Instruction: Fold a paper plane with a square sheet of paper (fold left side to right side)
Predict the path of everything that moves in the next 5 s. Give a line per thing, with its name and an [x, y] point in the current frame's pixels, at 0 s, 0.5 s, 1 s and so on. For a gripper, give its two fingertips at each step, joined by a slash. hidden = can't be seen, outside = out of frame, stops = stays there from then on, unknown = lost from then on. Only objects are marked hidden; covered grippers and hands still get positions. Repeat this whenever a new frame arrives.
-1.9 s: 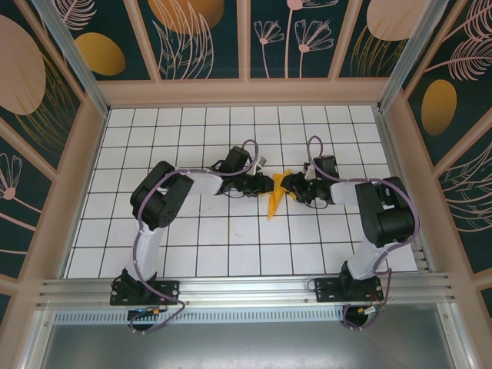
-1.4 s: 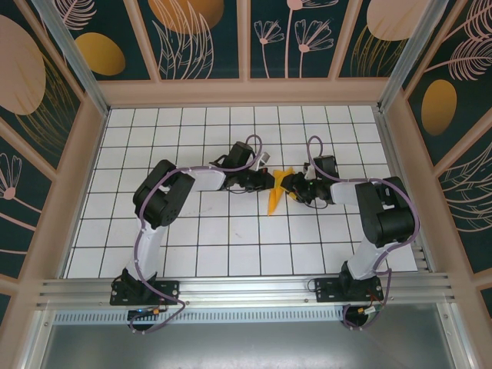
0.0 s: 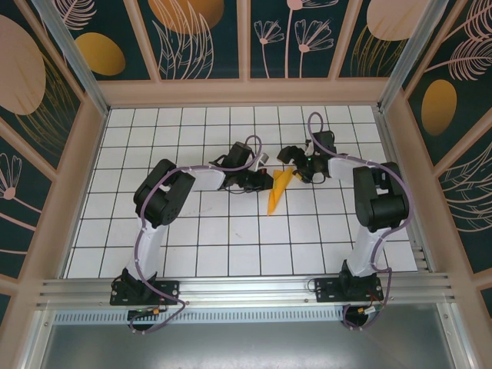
robot's right gripper: [279, 159]/[293, 172] [278, 160]/[292, 173] [277, 160]/[292, 173] [277, 160]/[292, 173] [277, 160]/[292, 173] [278, 159]/[293, 172] [283, 169]/[286, 172] [281, 179]/[282, 180] [282, 182]/[283, 183] stops

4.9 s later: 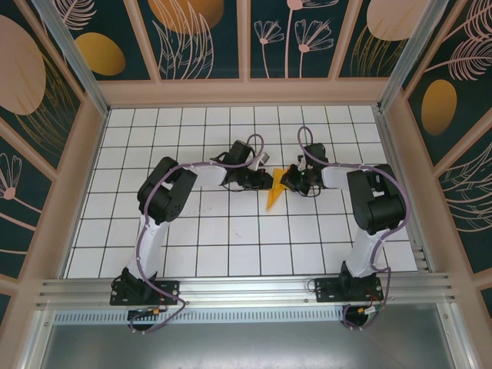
robot's left gripper: [271, 186]/[273, 186] [261, 190]/[266, 190] [278, 197]/[282, 196] [276, 199]/[281, 199] [273, 199]/[278, 199] [273, 201]/[278, 201] [267, 204]/[273, 204] [277, 201]/[283, 201] [277, 204]/[283, 205] [275, 204]/[281, 205] [274, 206]/[278, 207]

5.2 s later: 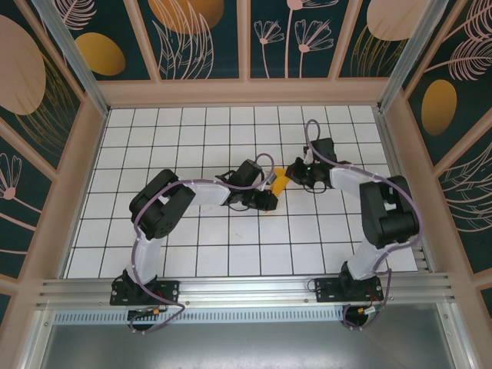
robot's left gripper: [274, 206]/[277, 207] [274, 206]/[275, 206] [274, 206]/[275, 206] [274, 206]/[275, 206] [274, 206]/[275, 207] [274, 206]/[275, 207] [273, 208]/[274, 208] [272, 208]/[273, 208] [266, 214]/[267, 214] [263, 213]/[264, 213] [269, 209]/[271, 209]
robot's right gripper: [286, 175]/[286, 175] [280, 187]/[281, 187] [276, 188]/[277, 188] [277, 186]/[277, 186] [280, 181]/[281, 181] [289, 172]/[289, 172] [303, 158]/[303, 158] [278, 178]/[278, 178] [279, 182]/[280, 182] stops

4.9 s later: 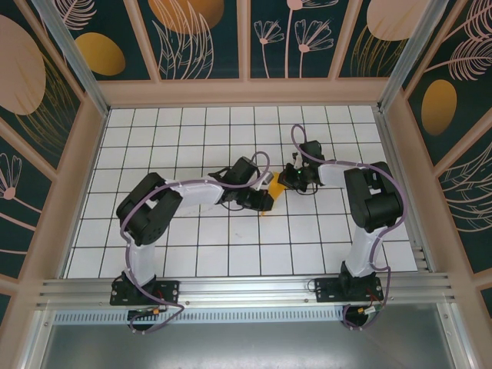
robot's left gripper: [271, 206]/[273, 207] [264, 214]/[265, 214] [263, 215]/[264, 215] [263, 215]/[264, 215] [264, 215]/[264, 215] [264, 215]/[265, 215] [263, 211]/[269, 212] [242, 181]/[254, 183] [230, 175]/[245, 176] [222, 173]/[239, 174] [212, 172]/[235, 173]
robot's right gripper: [279, 182]/[280, 182] [279, 182]/[280, 183] [283, 172]/[283, 172] [270, 196]/[271, 196] [269, 198]/[269, 198] [283, 189]/[283, 189] [293, 172]/[298, 175] [275, 185]/[288, 194] [276, 195]/[277, 196] [285, 195]/[292, 198] [276, 190]/[292, 195]

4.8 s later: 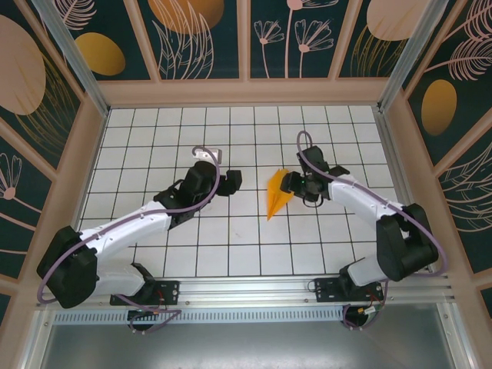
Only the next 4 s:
orange folded paper: [279, 191] [277, 193] [275, 176] [277, 165] [280, 163] stops
robot's left gripper: [216, 171]/[237, 172] [208, 173]/[233, 174] [208, 174]/[233, 174] [206, 174]/[232, 174] [205, 174]/[232, 175] [177, 167]/[202, 161] [134, 174]/[162, 165] [134, 177]/[162, 172] [125, 176]/[153, 169]
robot's right gripper: [286, 187]/[300, 192] [272, 202]/[282, 206] [274, 190]/[275, 190] [278, 172]/[280, 172] [276, 173]/[283, 173] [295, 157]/[315, 160] [334, 180]/[360, 189] [338, 167]/[364, 174] [335, 165]/[361, 170]

